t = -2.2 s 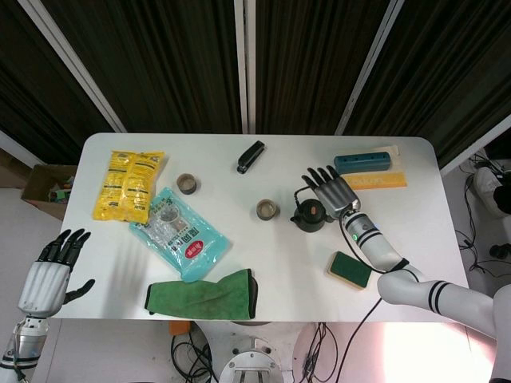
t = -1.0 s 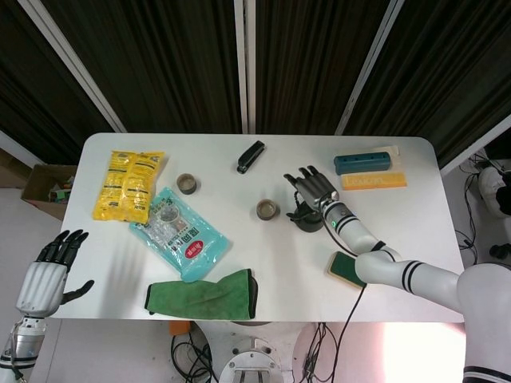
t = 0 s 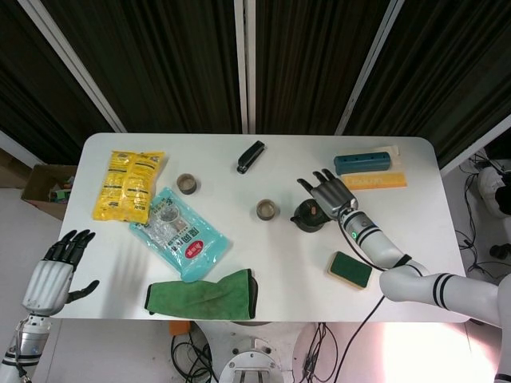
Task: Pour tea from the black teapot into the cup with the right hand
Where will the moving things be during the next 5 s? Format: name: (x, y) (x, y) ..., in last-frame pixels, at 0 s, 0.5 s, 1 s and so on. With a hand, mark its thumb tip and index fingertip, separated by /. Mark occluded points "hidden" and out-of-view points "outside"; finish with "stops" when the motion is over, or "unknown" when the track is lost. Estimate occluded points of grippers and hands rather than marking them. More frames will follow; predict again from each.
right robot hand: (310, 221)/(298, 180) (311, 223)/(294, 184) (304, 219)/(297, 190) (300, 218)/(305, 200) (298, 218)/(306, 203) (296, 217)/(304, 204) (296, 217)/(305, 205) (296, 217)/(305, 206) (297, 218)/(306, 207) (296, 221)/(308, 207) (295, 219)/(310, 205)

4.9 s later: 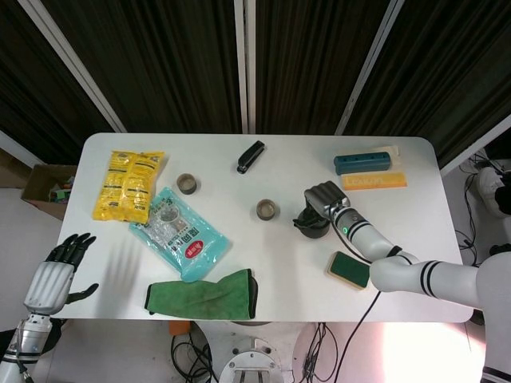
black teapot: (313, 220) (318, 215) (324, 216) (328, 215) (330, 211) (331, 204) (323, 200) (309, 193) (292, 192) (283, 191) (282, 190)
left robot hand: (97, 285)/(96, 237) (99, 285)/(97, 238) (100, 285)/(99, 238) (102, 284)/(100, 237) (102, 284)/(100, 237) (100, 284)/(98, 237) (97, 283)/(94, 236) (94, 282)/(90, 235) (89, 283)/(84, 236) (85, 284)/(79, 237) (84, 284)/(78, 237)
right robot hand: (294, 220)/(309, 206) (299, 213)/(315, 203) (303, 210)/(319, 201) (309, 208)/(320, 201) (314, 206)/(321, 199) (315, 204)/(320, 197) (308, 200)/(312, 193) (293, 195)/(296, 188) (276, 196)/(279, 189) (268, 196)/(269, 189) (266, 197)/(267, 189)

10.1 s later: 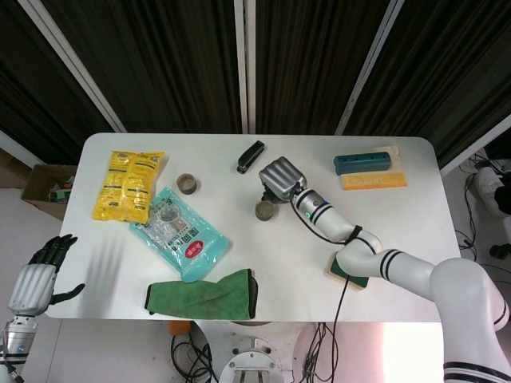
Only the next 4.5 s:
black teapot: (279, 188) (294, 196) (320, 207) (336, 214) (334, 216) stops
right robot hand: (264, 194)/(265, 186) (281, 194)/(286, 185) (310, 204)/(316, 196) (326, 211)/(332, 203) (326, 213)/(332, 205) (325, 214)/(331, 206) (323, 214)/(330, 206) (323, 214)/(325, 203) (325, 217)/(320, 184) (349, 236)/(352, 183)

